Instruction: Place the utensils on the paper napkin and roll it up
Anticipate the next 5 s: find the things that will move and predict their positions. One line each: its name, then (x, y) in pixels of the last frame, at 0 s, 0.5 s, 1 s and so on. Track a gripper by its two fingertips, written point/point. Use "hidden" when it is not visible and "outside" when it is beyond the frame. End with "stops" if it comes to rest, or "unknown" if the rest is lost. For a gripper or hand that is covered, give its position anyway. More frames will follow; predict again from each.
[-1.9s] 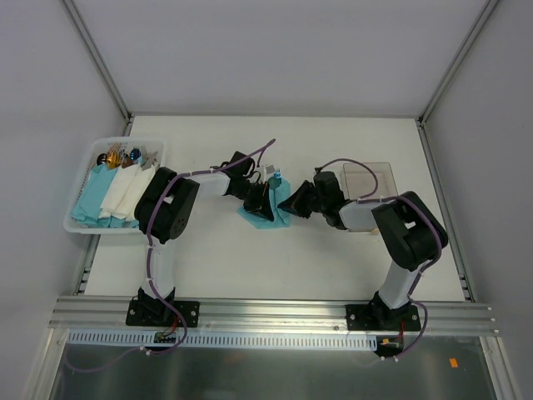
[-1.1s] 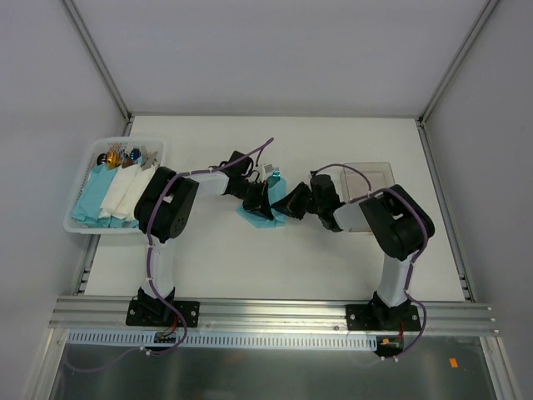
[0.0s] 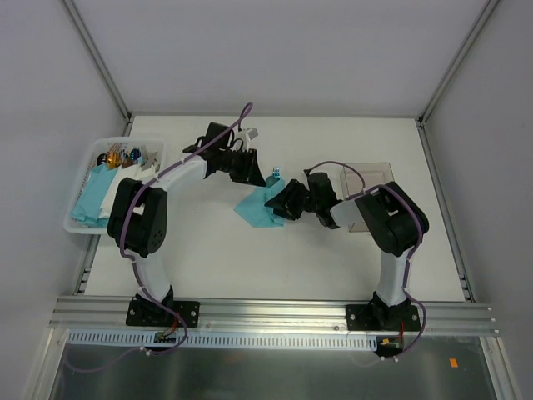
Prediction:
robot's left gripper: (261, 184)/(265, 184) (267, 186)/(271, 185) (272, 195)/(274, 195) (268, 205)/(269, 205) (262, 209)/(263, 209) (260, 206)/(260, 206) (260, 183)/(260, 183) (264, 202)/(265, 202) (261, 214)/(261, 214) stops
robot's right gripper: (266, 204)/(271, 210) (263, 204)/(270, 211) (262, 205)/(269, 211) (262, 203)/(269, 209) (262, 199)/(269, 205) (263, 210)/(269, 215) (262, 211)/(268, 216) (261, 212)/(267, 216) (261, 213)/(265, 216) (279, 193)/(281, 195) (278, 195)/(280, 197)

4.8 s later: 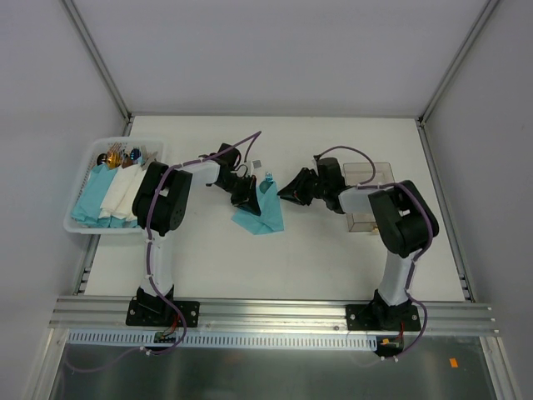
robot's right gripper: (279, 193)/(281, 196) (275, 191)/(277, 193) (274, 190)/(276, 193) (276, 198)/(277, 200) (276, 202)/(280, 206) (277, 210)/(277, 211) (274, 210)/(278, 214) (272, 218)/(276, 221) (275, 224)/(279, 228) (273, 229)/(273, 229) (277, 224)/(281, 228)

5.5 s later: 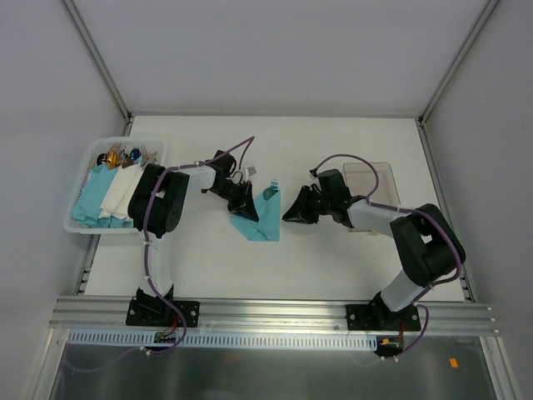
robot's left gripper: (257, 221)/(257, 221) (257, 221)/(257, 221) (257, 221)/(258, 221) (230, 203)/(238, 202) (234, 218)/(241, 214) (243, 220)/(250, 215) (251, 219)/(252, 218) (254, 220)/(255, 220) (254, 220)/(254, 220) (253, 220)/(254, 220) (262, 217)/(263, 217)
robot's right gripper: (283, 218)/(285, 218) (267, 216)/(267, 216) (266, 224)/(266, 224) (265, 224)/(265, 224) (264, 225)/(264, 225) (261, 225)/(261, 225) (261, 225)/(261, 225) (261, 225)/(261, 225) (267, 227)/(269, 228) (270, 233)/(272, 233) (269, 234)/(271, 234)

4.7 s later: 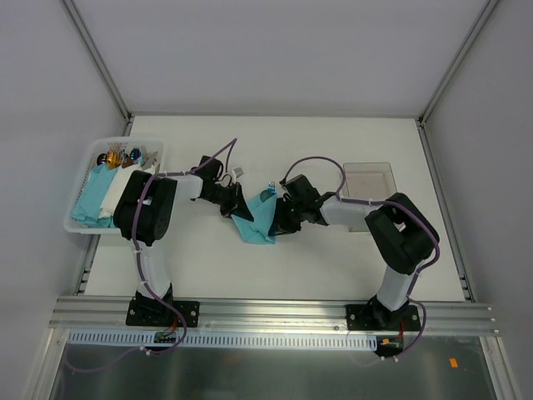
robot's left gripper: (254, 219)/(254, 219) (263, 218)/(264, 217) (253, 221)/(254, 220) (251, 223)/(252, 223) (251, 223)/(251, 223) (256, 218)/(259, 216) (260, 214)/(265, 210) (263, 215)/(267, 209) (265, 216)/(267, 211) (262, 218)/(268, 209) (263, 218)/(270, 207)
robot's right gripper: (270, 234)/(271, 234) (269, 234)/(270, 234) (270, 233)/(271, 234) (265, 223)/(267, 223) (262, 225)/(263, 225) (261, 224)/(262, 224) (260, 224)/(261, 224) (261, 225)/(262, 225) (263, 225)/(263, 225) (265, 225)/(265, 225) (276, 227)/(283, 228)

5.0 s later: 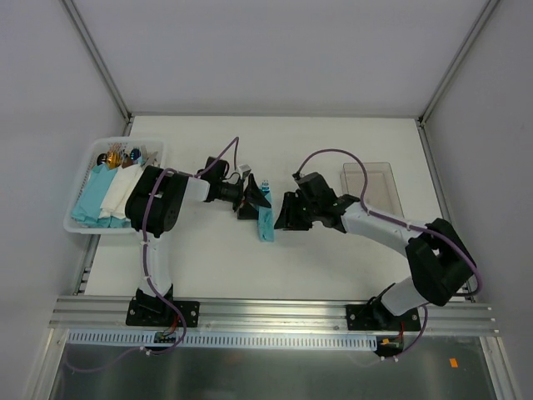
robot's right gripper: (276, 227)/(283, 228) (268, 228)/(271, 228) (238, 207)/(238, 207) (259, 215)/(259, 215) (285, 235)/(285, 235) (284, 221)/(285, 221) (274, 225)/(275, 225) (275, 230)/(275, 230) (268, 212)/(269, 213) (263, 227)/(263, 227) (263, 233)/(263, 233)

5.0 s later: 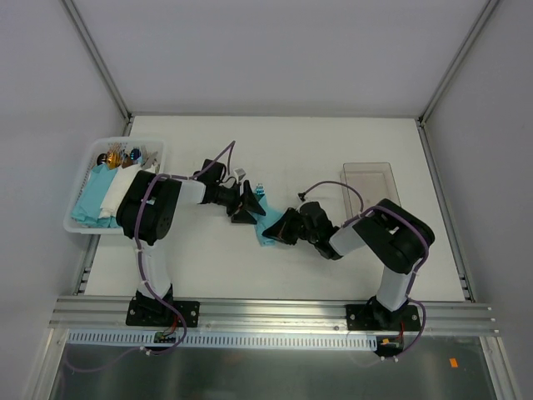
robot's left gripper: (257, 221)/(265, 213) (269, 212)/(269, 211) (268, 218)/(269, 218) stops
robot's right gripper: (263, 233)/(263, 233) (263, 236)/(263, 236) (263, 236)/(263, 236) (263, 237)/(263, 237) (262, 237)/(263, 237) (267, 230)/(269, 231) (262, 243)/(263, 243) (261, 244)/(261, 244) (264, 246)/(264, 246) (249, 226)/(250, 227) (252, 232)/(253, 232)

